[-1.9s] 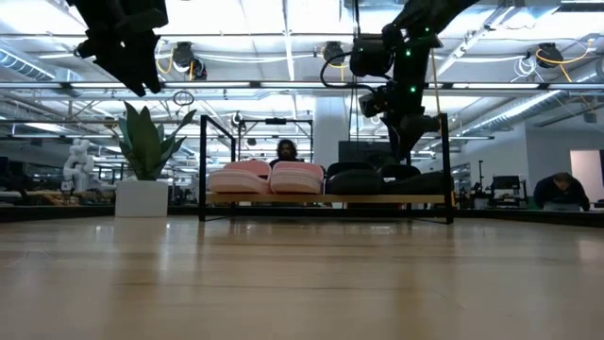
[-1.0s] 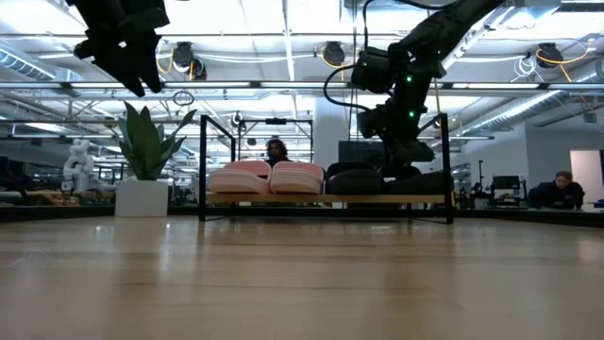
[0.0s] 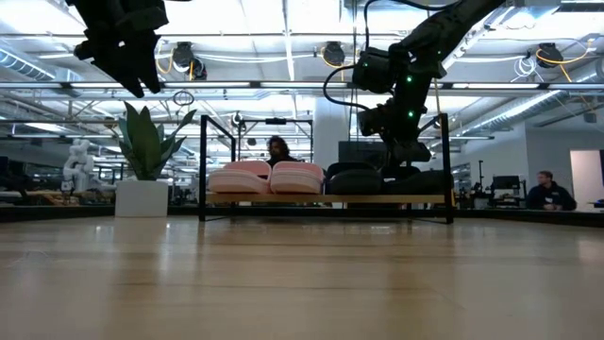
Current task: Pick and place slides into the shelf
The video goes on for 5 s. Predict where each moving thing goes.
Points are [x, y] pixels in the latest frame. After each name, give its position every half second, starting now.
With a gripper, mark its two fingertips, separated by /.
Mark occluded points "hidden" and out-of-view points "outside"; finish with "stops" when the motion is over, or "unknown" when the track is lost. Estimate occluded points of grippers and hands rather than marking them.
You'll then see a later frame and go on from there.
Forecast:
robot's right gripper: [391, 170]/[391, 170] [391, 171]/[390, 169] [392, 169]/[392, 169] [391, 164]/[391, 164] [388, 162]/[388, 162] [387, 159]/[387, 159] [394, 160]/[394, 160] [394, 167]/[394, 167] [388, 173]/[388, 171] [391, 178]/[391, 172] [392, 165]/[392, 156]

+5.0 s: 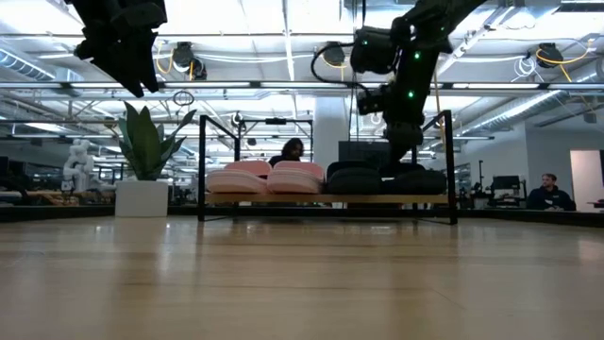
robot's left gripper: [142, 97]/[156, 93] [144, 96]/[158, 92] [171, 64]/[187, 55] outside outside [105, 28]/outside [134, 33]/[118, 0] [146, 74]/[130, 45] [142, 86]/[124, 59] [146, 89]/[127, 64] [148, 101]/[128, 77]
robot's right gripper: [392, 165]/[392, 156] [375, 132]/[379, 125] [369, 17]/[376, 22] outside outside/[448, 9] [492, 11]/[488, 32] [478, 69]/[470, 91] [487, 88]/[476, 111] [484, 93]/[473, 113] [479, 84]/[469, 104] [477, 88]/[468, 107]

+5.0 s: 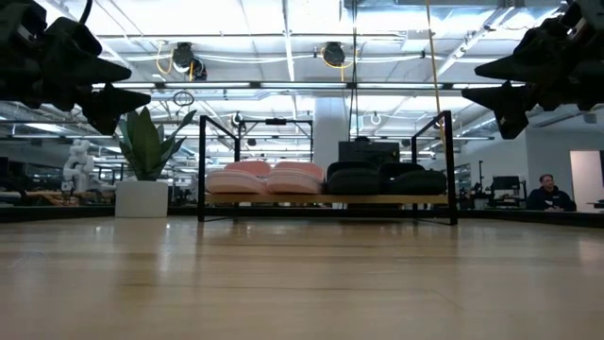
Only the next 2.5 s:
robot's right gripper: [477, 88]/[468, 107] [476, 99]/[466, 114] [473, 81]/[463, 97] stops

